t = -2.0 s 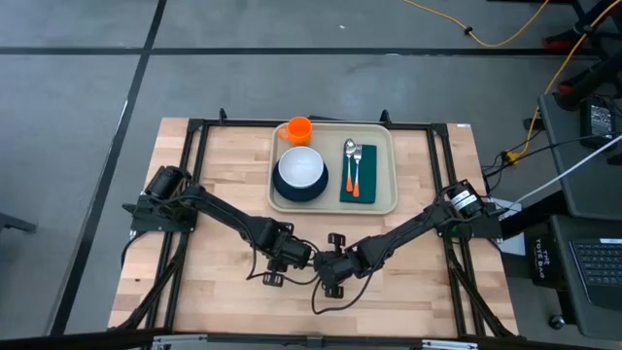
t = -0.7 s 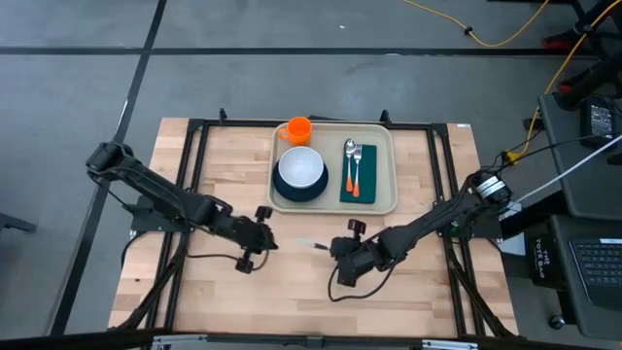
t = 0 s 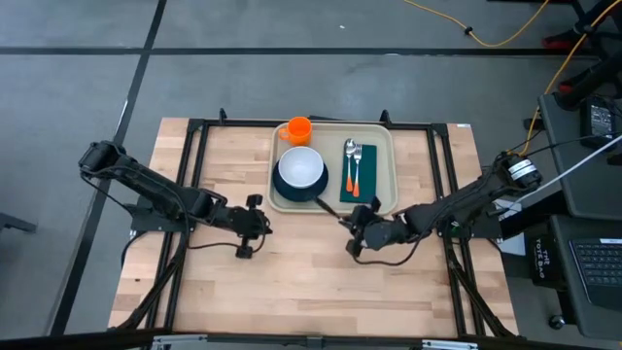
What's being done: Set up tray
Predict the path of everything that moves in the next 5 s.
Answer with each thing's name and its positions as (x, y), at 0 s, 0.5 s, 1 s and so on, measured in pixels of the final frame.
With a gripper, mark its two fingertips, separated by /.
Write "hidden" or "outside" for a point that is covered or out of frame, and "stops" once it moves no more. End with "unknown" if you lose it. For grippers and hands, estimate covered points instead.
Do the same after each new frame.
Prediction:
knife with orange handle: (335, 215) (348, 188) (356, 174) (364, 161) (372, 148) (371, 156) (371, 165) (370, 169) (369, 171) stops
robot's left gripper: (272, 233)/(272, 233) (284, 224)/(284, 224) stops
robot's right gripper: (340, 223)/(341, 221) (351, 201)/(353, 200) (358, 187)/(360, 187) (354, 168)/(356, 167) (375, 160)/(377, 159) (376, 171)/(379, 171) (370, 170)/(372, 170) (367, 172)/(369, 172) (365, 175)/(367, 175) stops

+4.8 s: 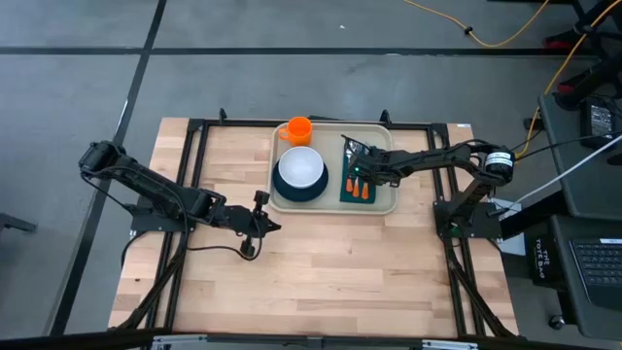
robot's left gripper: (281, 227)/(281, 228) (281, 228)/(281, 228) (281, 228)/(281, 228) (281, 227)/(281, 227) (284, 223)/(284, 223) (269, 202)/(269, 202) (257, 199)/(257, 199) (248, 192)/(248, 192) (248, 188)/(248, 188) (247, 184)/(247, 185) (243, 170)/(243, 170)
robot's right gripper: (364, 176)/(368, 177) (363, 176)/(366, 177) (366, 172)/(370, 172) (361, 161)/(364, 159) (345, 189)/(345, 188) (345, 196)/(345, 196) (345, 196)/(345, 196) (350, 195)/(350, 195) (376, 187)/(376, 186) (388, 197)/(388, 197) (388, 213)/(388, 213)

